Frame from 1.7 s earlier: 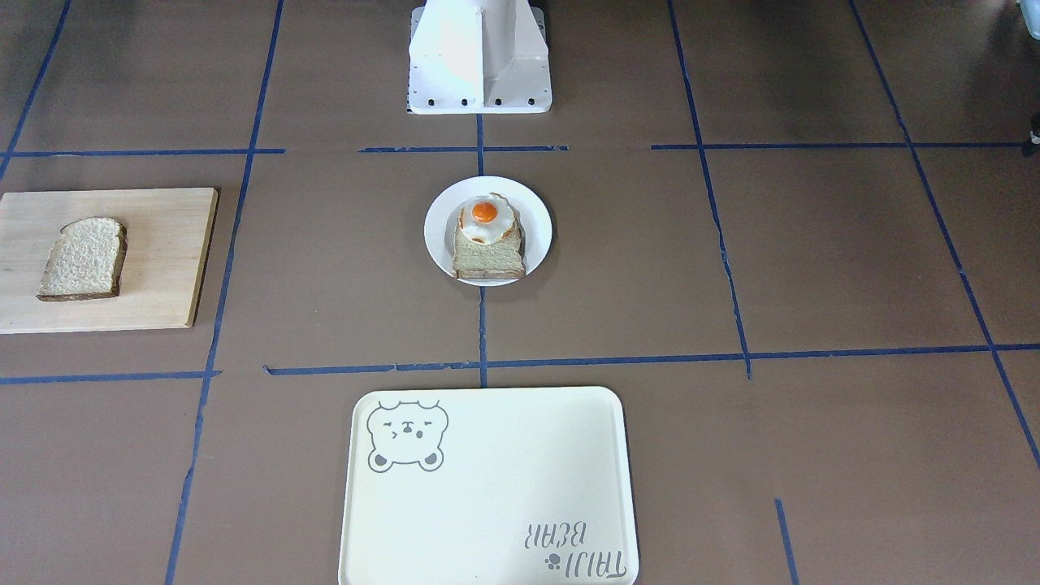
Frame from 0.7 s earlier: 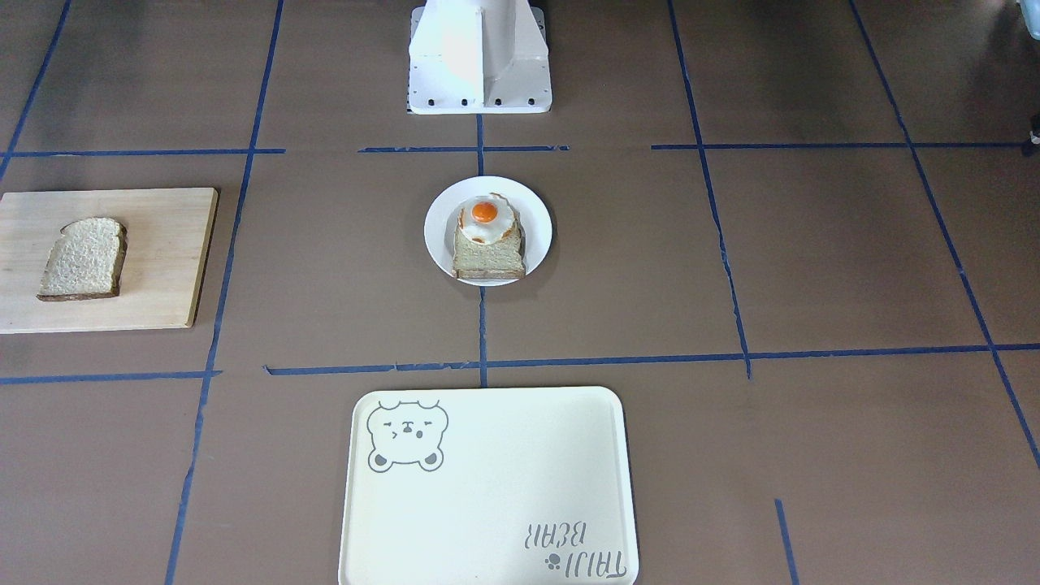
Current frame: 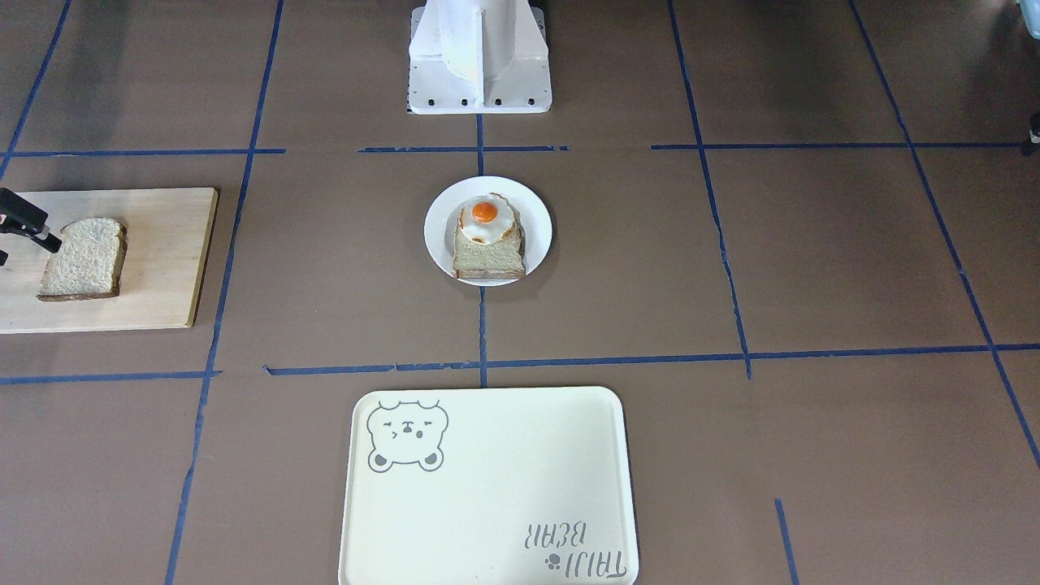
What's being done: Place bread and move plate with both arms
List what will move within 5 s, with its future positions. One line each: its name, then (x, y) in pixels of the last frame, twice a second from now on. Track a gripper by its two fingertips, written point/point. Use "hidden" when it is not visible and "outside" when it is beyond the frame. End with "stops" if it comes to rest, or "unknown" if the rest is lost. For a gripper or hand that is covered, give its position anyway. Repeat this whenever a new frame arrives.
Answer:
plain bread slice: (85, 258) (85, 258) (85, 258) (85, 258) (88, 258) (98, 257) (113, 254) (134, 253) (272, 263) (399, 255) (475, 236)
robot's right gripper: (56, 250)/(6, 262) (81, 252)/(35, 264) (79, 255)/(41, 264) (80, 257)/(47, 264) (80, 258)/(54, 264) (69, 260)/(66, 261) (83, 251)/(80, 252) (115, 251)/(114, 251) (237, 263)/(236, 263) (391, 245)/(390, 246) (465, 220)/(464, 221)

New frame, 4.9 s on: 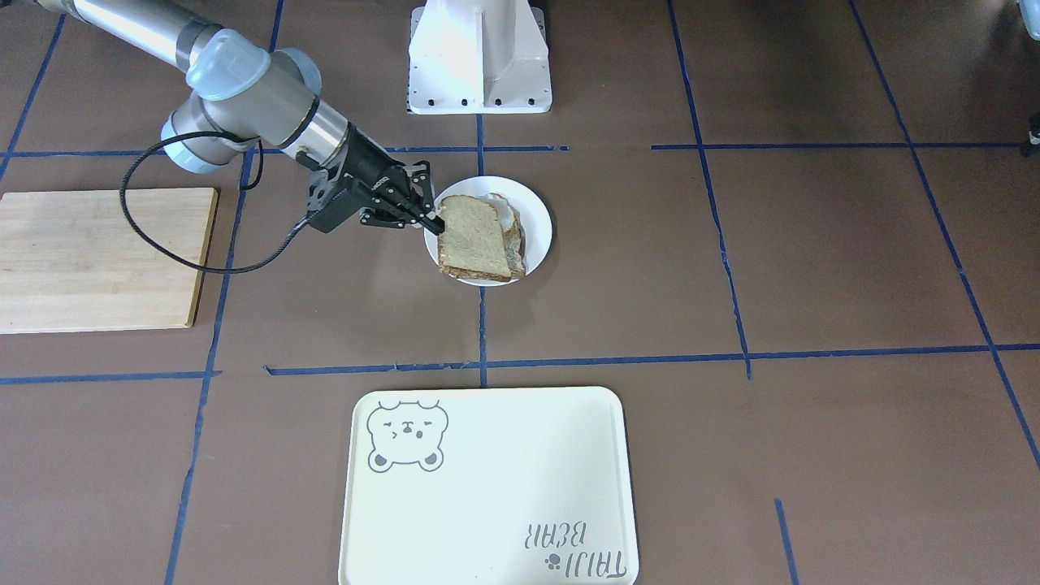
robot's left gripper: outside/(1022, 151) outside/(1022, 151) outside/(1022, 151) outside/(1022, 151) outside/(1025, 160) outside/(1028, 179) outside/(1011, 186) (969, 216)/(919, 198) (775, 228)/(736, 217) (629, 208)/(595, 195) (557, 204)/(531, 189)
robot's right gripper: (457, 224)/(456, 224) (467, 217)/(466, 218) (457, 220)/(455, 221) (460, 205)/(426, 217) (372, 232)/(312, 245) (164, 262)/(92, 284) outside outside stops

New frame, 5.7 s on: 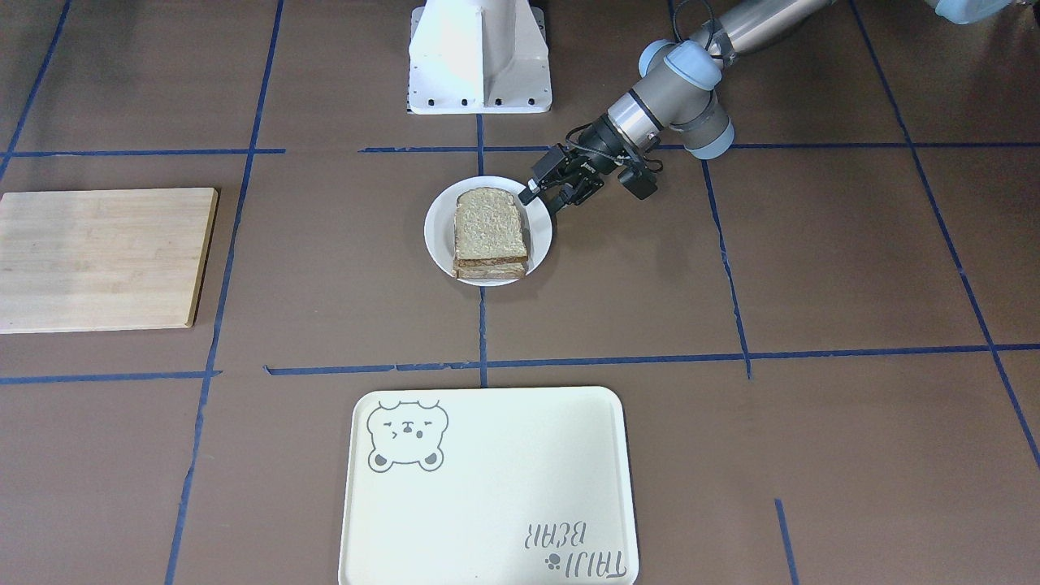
plain bread slice: (489, 228) (487, 232) (484, 237) (490, 260) (511, 346) (507, 432) (500, 508) stops
round white plate: (488, 231) (482, 231) (477, 232) (480, 252) (497, 335) (493, 419) (485, 493) stops
bread slice with egg topping: (489, 242) (483, 245) (477, 247) (481, 270) (504, 357) (501, 443) (493, 519) stops
robot's left gripper: (538, 218)/(519, 208) (525, 220)/(522, 218) (524, 216)/(523, 215) (529, 220)/(528, 219) (550, 294)/(548, 294) (531, 399)/(530, 400) (528, 445)/(526, 446) (593, 420)/(567, 437) (717, 332)/(675, 332) (911, 275)/(850, 261) outside/(1007, 212)

